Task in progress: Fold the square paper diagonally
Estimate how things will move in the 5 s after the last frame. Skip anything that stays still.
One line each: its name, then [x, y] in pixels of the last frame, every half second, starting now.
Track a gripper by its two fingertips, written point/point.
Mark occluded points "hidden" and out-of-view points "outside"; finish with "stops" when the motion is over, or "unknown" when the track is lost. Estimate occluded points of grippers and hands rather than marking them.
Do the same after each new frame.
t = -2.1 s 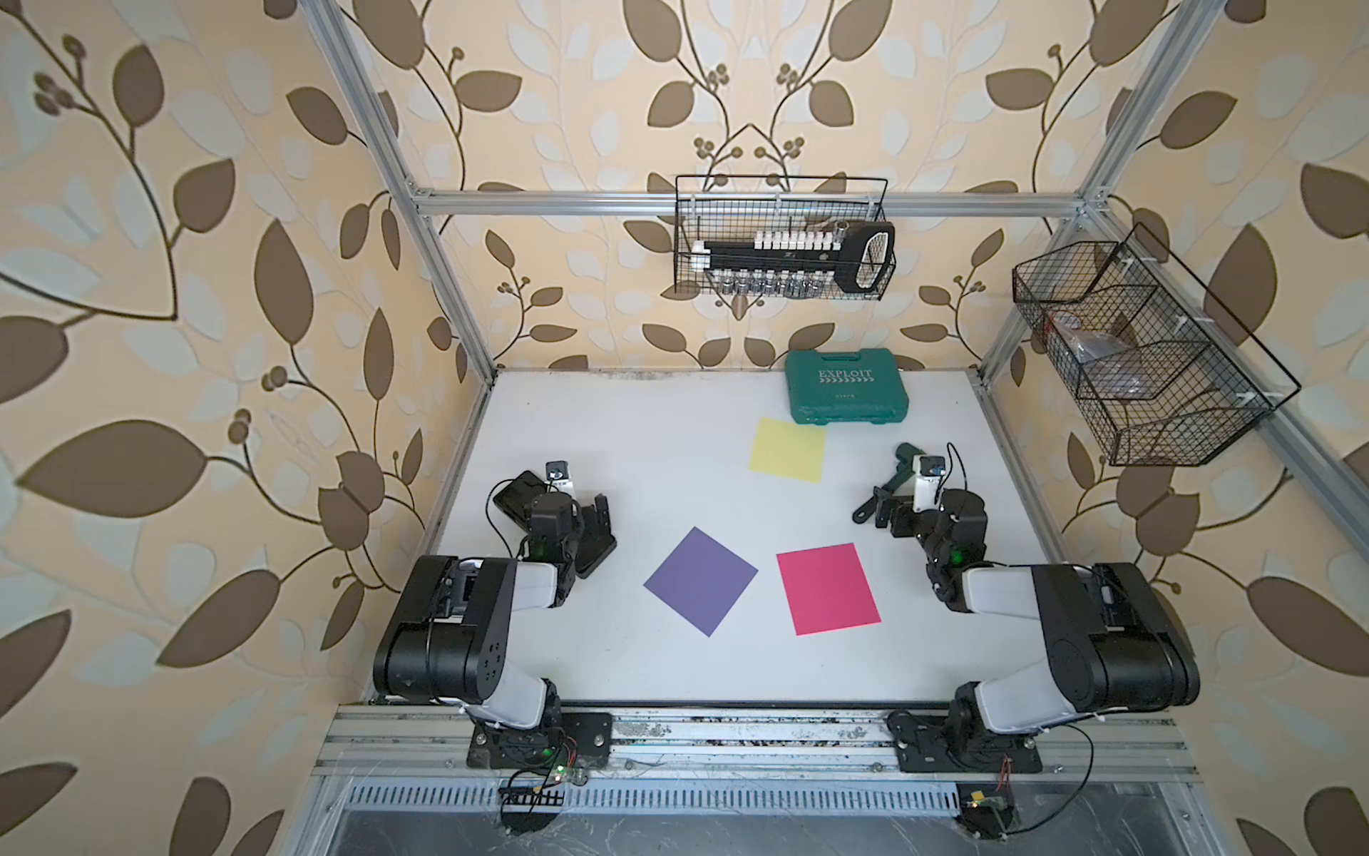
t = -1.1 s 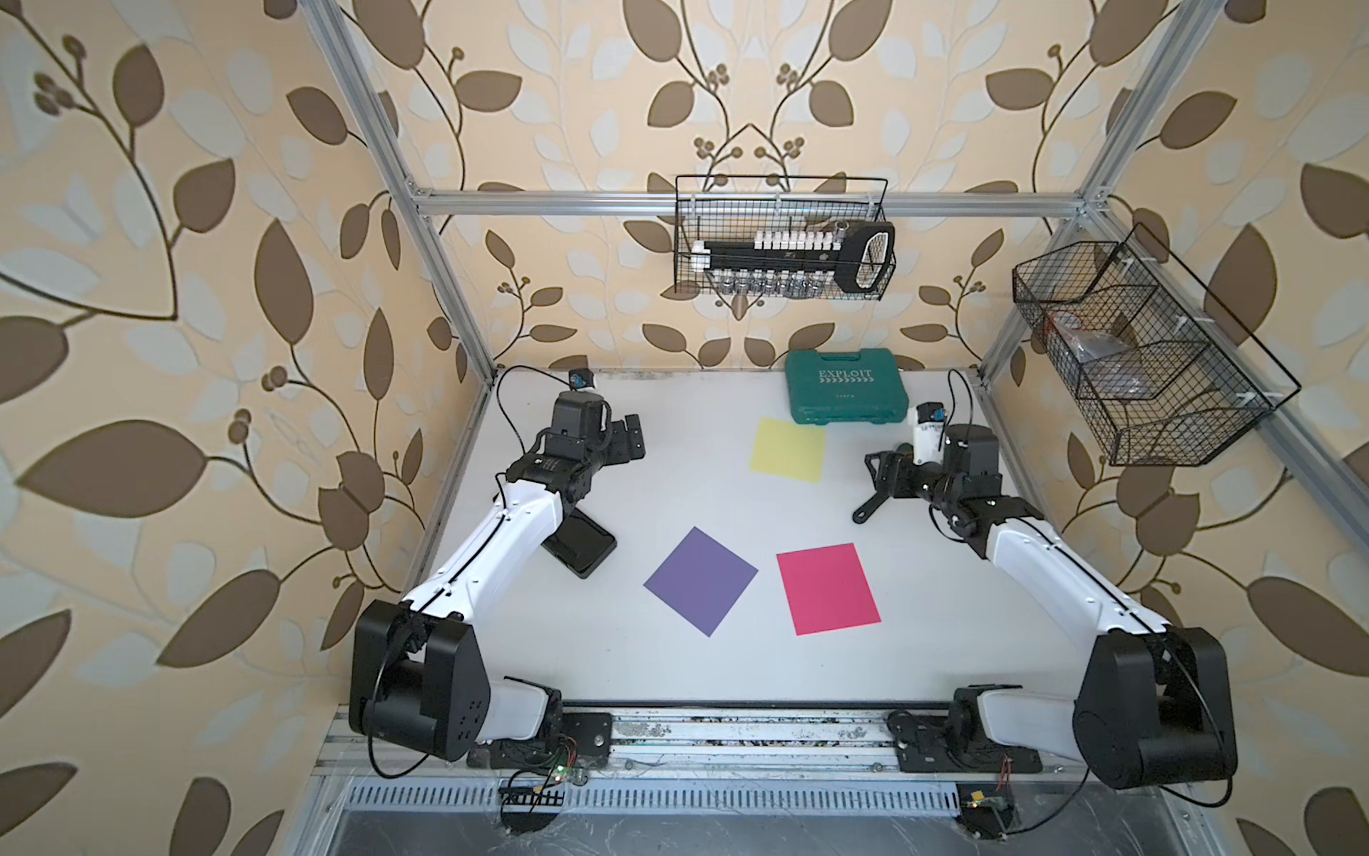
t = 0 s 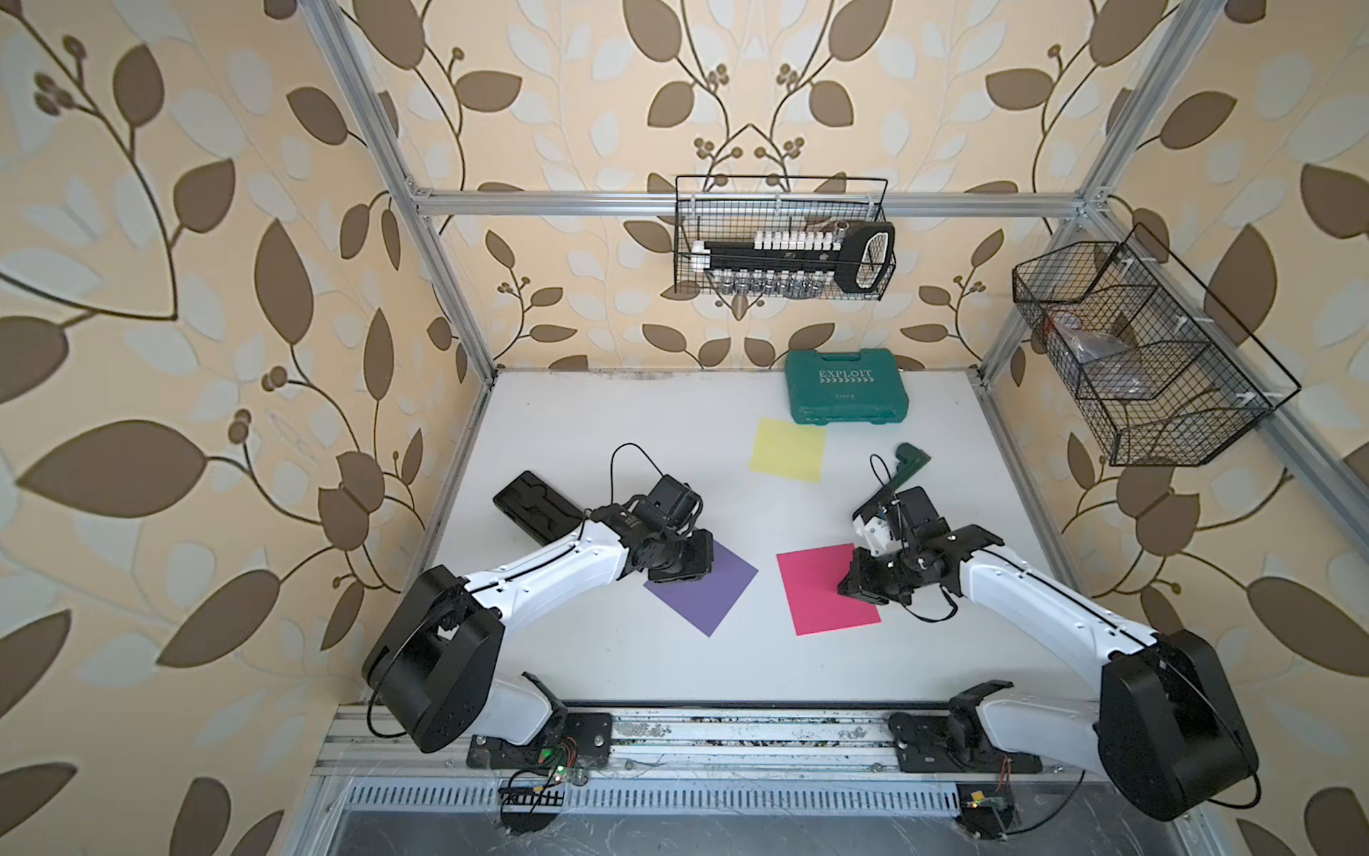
purple square paper: [702, 580] [697, 559] [692, 538] [693, 533] [716, 552] [734, 567] stops
pink square paper: [828, 588] [825, 584] [822, 579] [819, 576] [819, 576] [819, 576] [844, 570] [873, 571] stops
robot's left gripper: [707, 566]/[708, 566] [708, 584]/[708, 584] [699, 527]/[700, 527] [694, 535]/[695, 535] [735, 566]/[739, 565] [689, 545]/[717, 537] [678, 565]/[714, 555] [669, 584]/[703, 573] [677, 586]/[698, 578] [705, 574]/[711, 572] [713, 575]/[718, 573]
robot's right gripper: [839, 591]/[840, 591] [837, 594]/[837, 594] [825, 591]/[825, 591] [808, 547]/[815, 549] [782, 531]/[817, 537] [762, 554]/[800, 562] [800, 543]/[837, 564] [800, 529]/[834, 537] [774, 547]/[799, 548] stops

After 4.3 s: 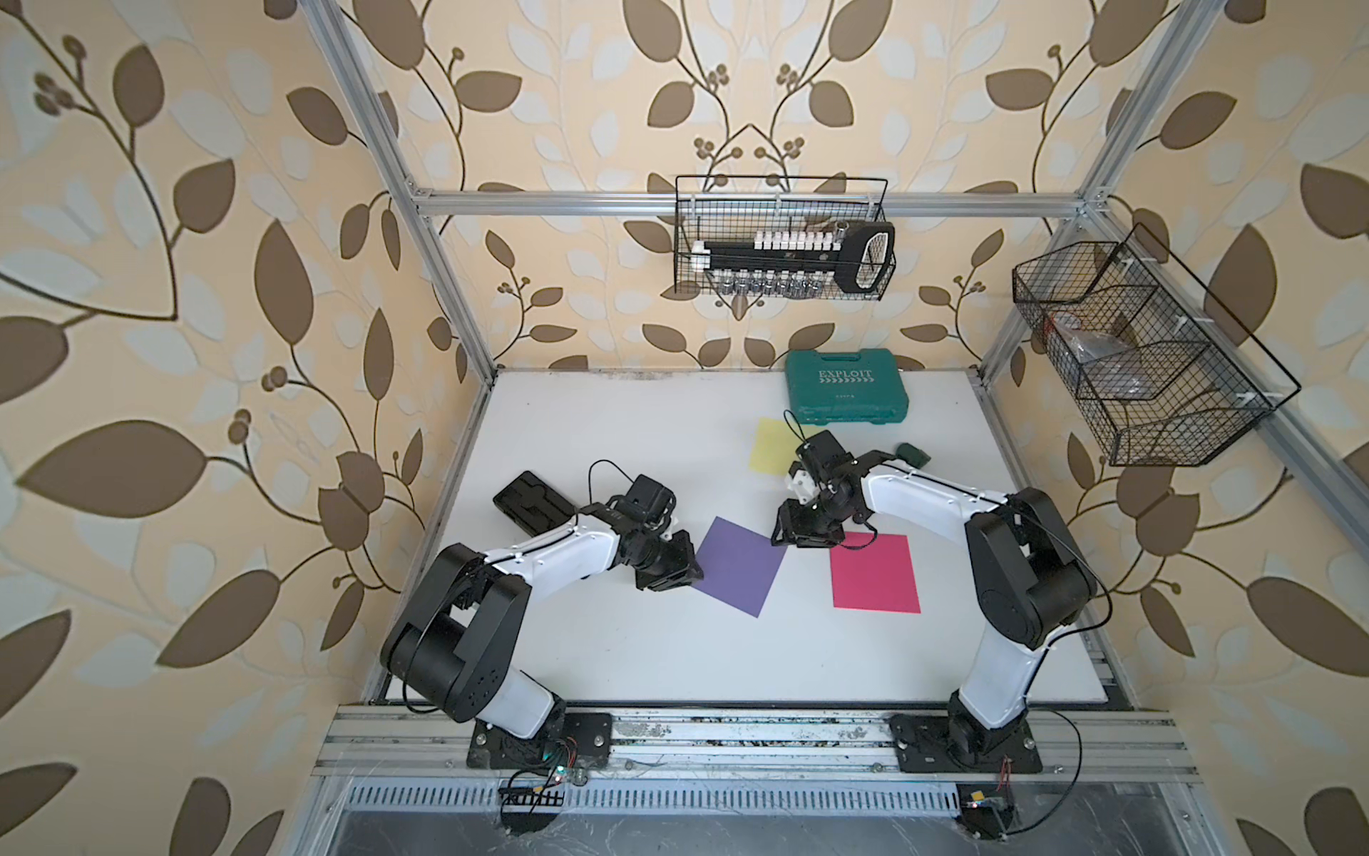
robot's right gripper: [773, 542]/[796, 545] [773, 535]/[794, 540] [761, 536]/[782, 544] [747, 548]/[767, 559] [748, 527]/[770, 541] [753, 521]/[770, 533] [754, 539]/[767, 543] [770, 543]/[776, 543] [784, 541]/[784, 541] [794, 543]/[795, 543] [797, 544]/[798, 544]

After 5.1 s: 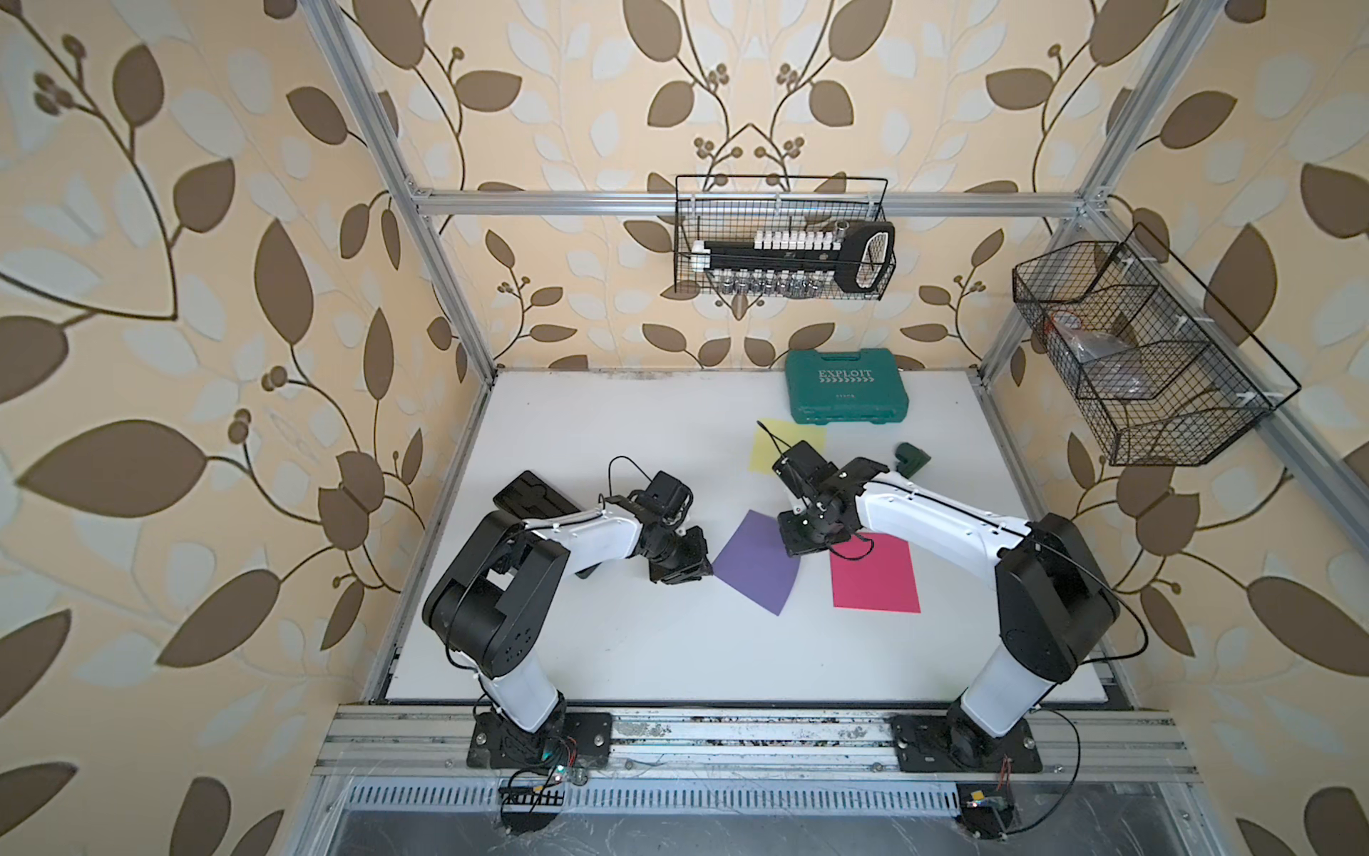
purple square paper: [759, 561] [757, 556] [757, 559] [753, 564] [748, 567] [741, 568] [734, 569] [742, 548] [750, 526] [759, 494] [765, 460]
robot's left gripper: [702, 577]/[712, 573] [710, 575]/[717, 572] [716, 574]/[722, 571] [711, 578]/[719, 575] [705, 580]/[720, 572] [710, 575]/[724, 566] [699, 578]/[718, 566] [690, 573]/[719, 563] [685, 547]/[715, 540] [702, 505]/[730, 510] [708, 460]/[734, 477]
robot's right gripper: [797, 544]/[798, 544] [791, 539]/[792, 538] [764, 545]/[764, 545] [753, 562]/[754, 561] [744, 564]/[745, 564] [745, 567]/[746, 567] [762, 547]/[763, 547] [771, 541]/[772, 541] [772, 532]/[772, 532] [783, 484]/[784, 484] [801, 452]/[802, 452]

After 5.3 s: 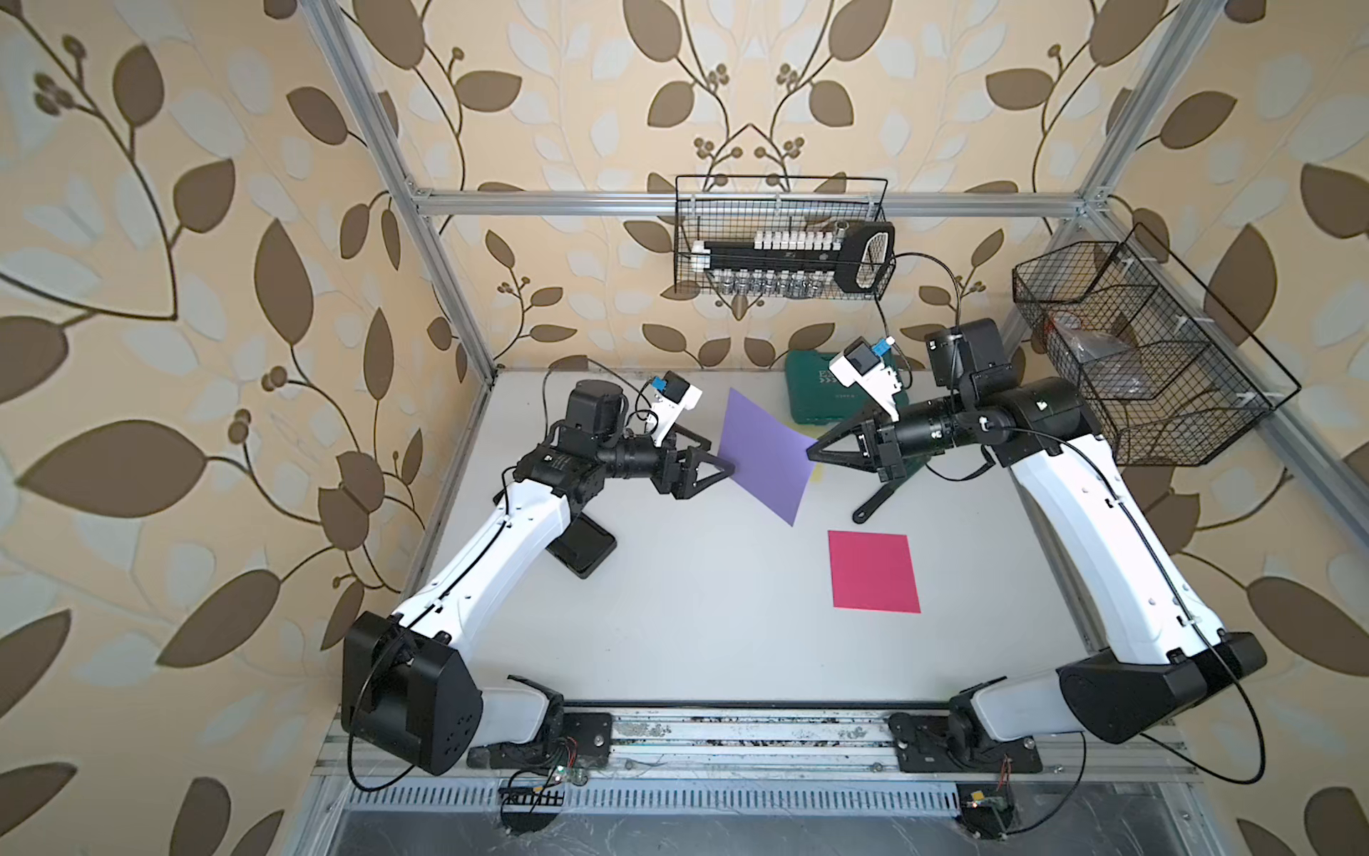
purple square paper: [766, 454] [768, 460] [766, 453] [756, 450] [743, 448] [740, 451] [737, 449] [734, 448] [746, 491] [758, 530] [768, 540]
robot's left gripper: [710, 446]/[732, 468] [729, 467]/[733, 489] [730, 472]/[732, 484] [727, 468]/[727, 469] [728, 454]/[730, 455] [729, 449]/[734, 452] [730, 454]/[738, 457] [729, 456]/[737, 458] [737, 509]/[744, 510] [745, 542]/[751, 541] [741, 538]/[757, 538]
robot's right gripper: [808, 452]/[808, 452] [818, 447]/[818, 447] [821, 443]/[821, 443] [820, 432]/[820, 432] [768, 455]/[768, 455] [733, 470]/[733, 470] [727, 459]/[728, 459] [736, 454]/[736, 453] [755, 502]/[756, 502] [779, 524]/[780, 524] [809, 532]/[810, 531]

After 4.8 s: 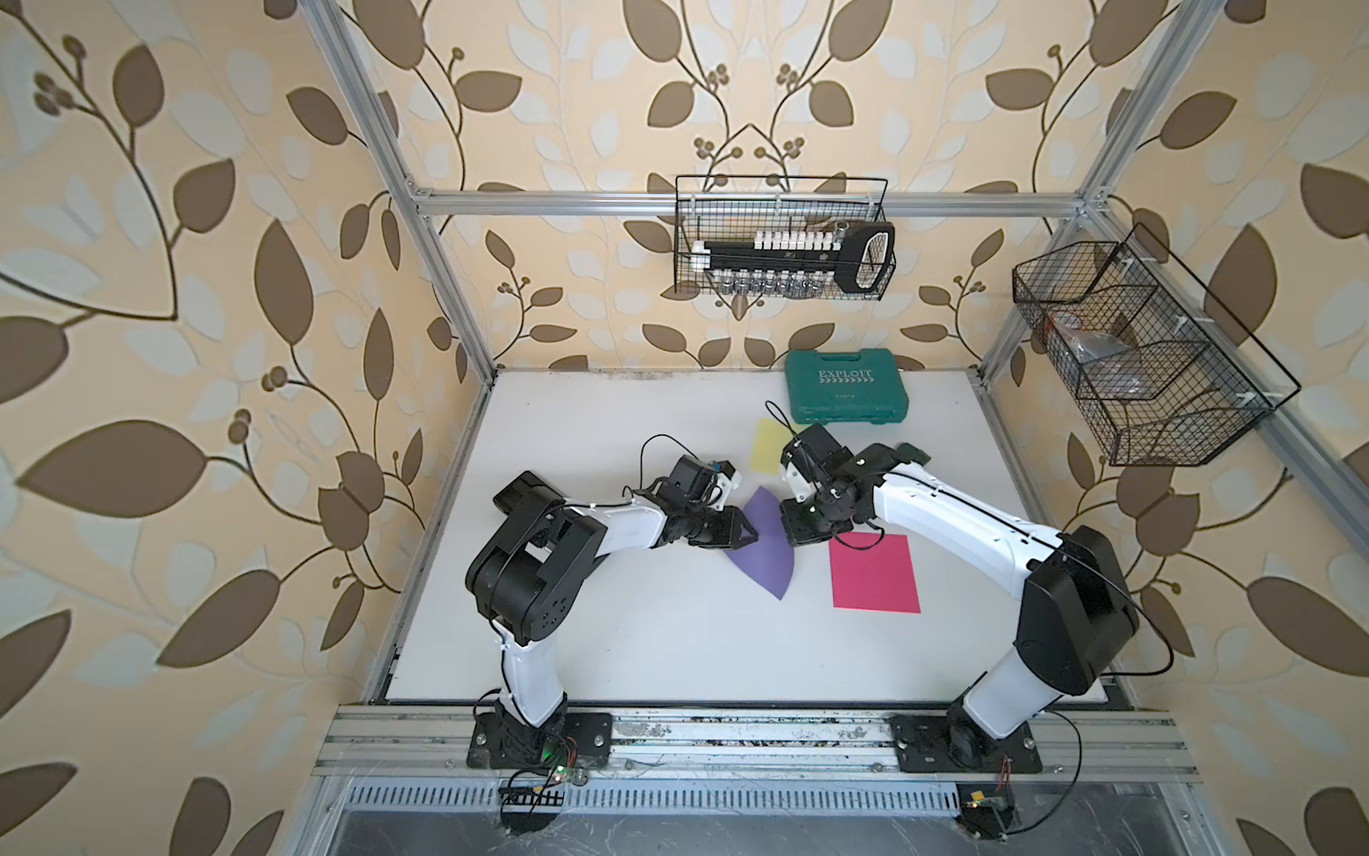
robot's right gripper: [792, 535]/[792, 535] [819, 528]/[820, 528] [818, 531]/[819, 531] [816, 535]/[817, 535] [787, 530]/[788, 530] [760, 547]/[760, 547] [754, 551]/[754, 551] stops

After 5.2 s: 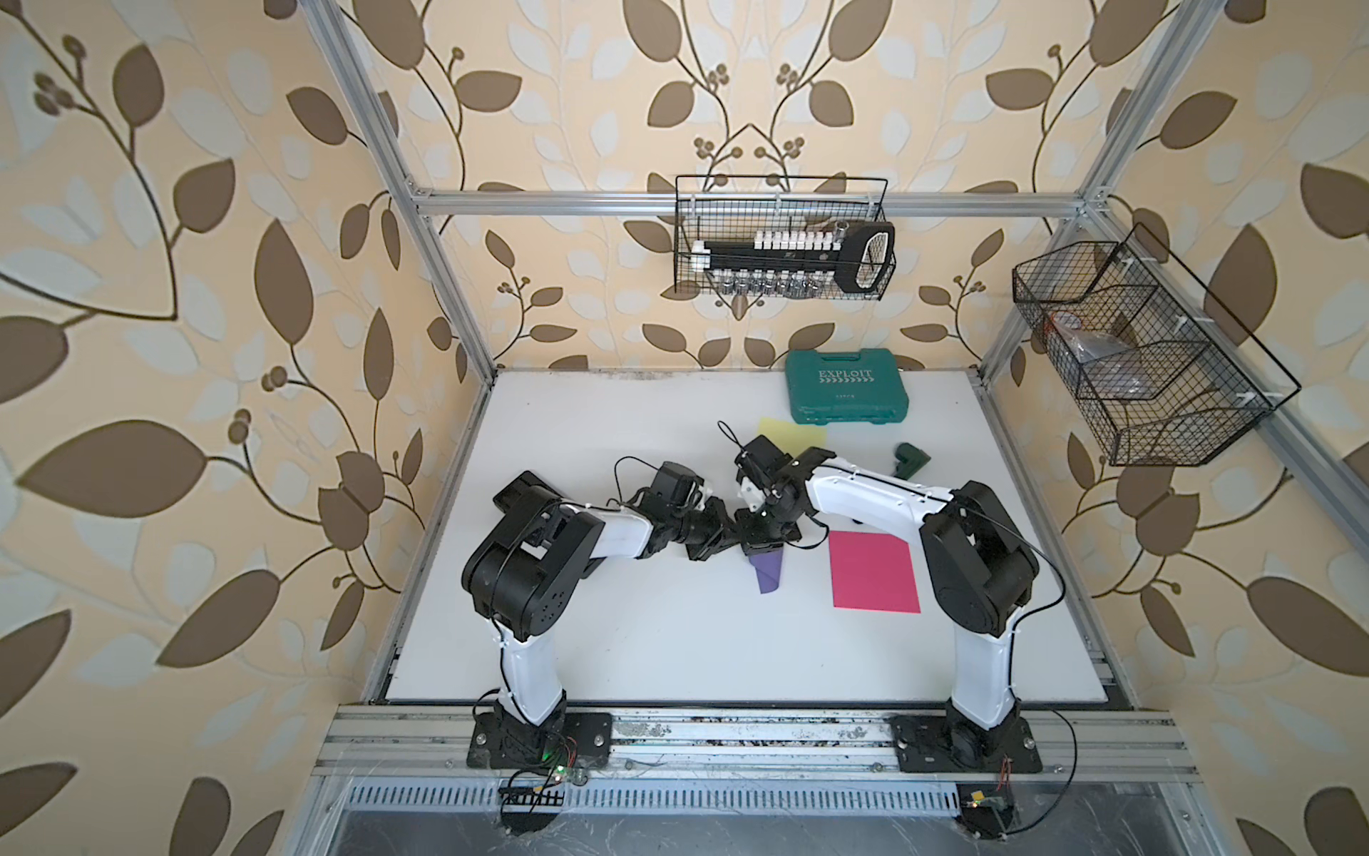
purple square paper: [764, 550] [769, 540] [774, 533] [779, 525] [783, 521] [787, 518] [784, 518] [779, 516] [778, 505] [774, 483] [766, 464]
robot's left gripper: [746, 537]/[748, 535] [748, 534]/[749, 533] [753, 531]/[753, 531] [764, 520]/[764, 519] [770, 519]/[770, 518] [770, 519]/[770, 519] [771, 519]/[771, 519] [770, 522]/[771, 522] [760, 509]/[768, 504] [700, 441]/[715, 432] [732, 445]/[745, 441]
robot's right gripper: [746, 552]/[747, 552] [743, 549]/[753, 548] [756, 531]/[788, 532] [773, 520]/[804, 534] [781, 509]/[806, 526] [782, 515]/[804, 531] [779, 513]/[798, 526] [777, 514]/[786, 521] [781, 515]/[785, 517] [778, 486]/[781, 487] [771, 473]/[771, 473]

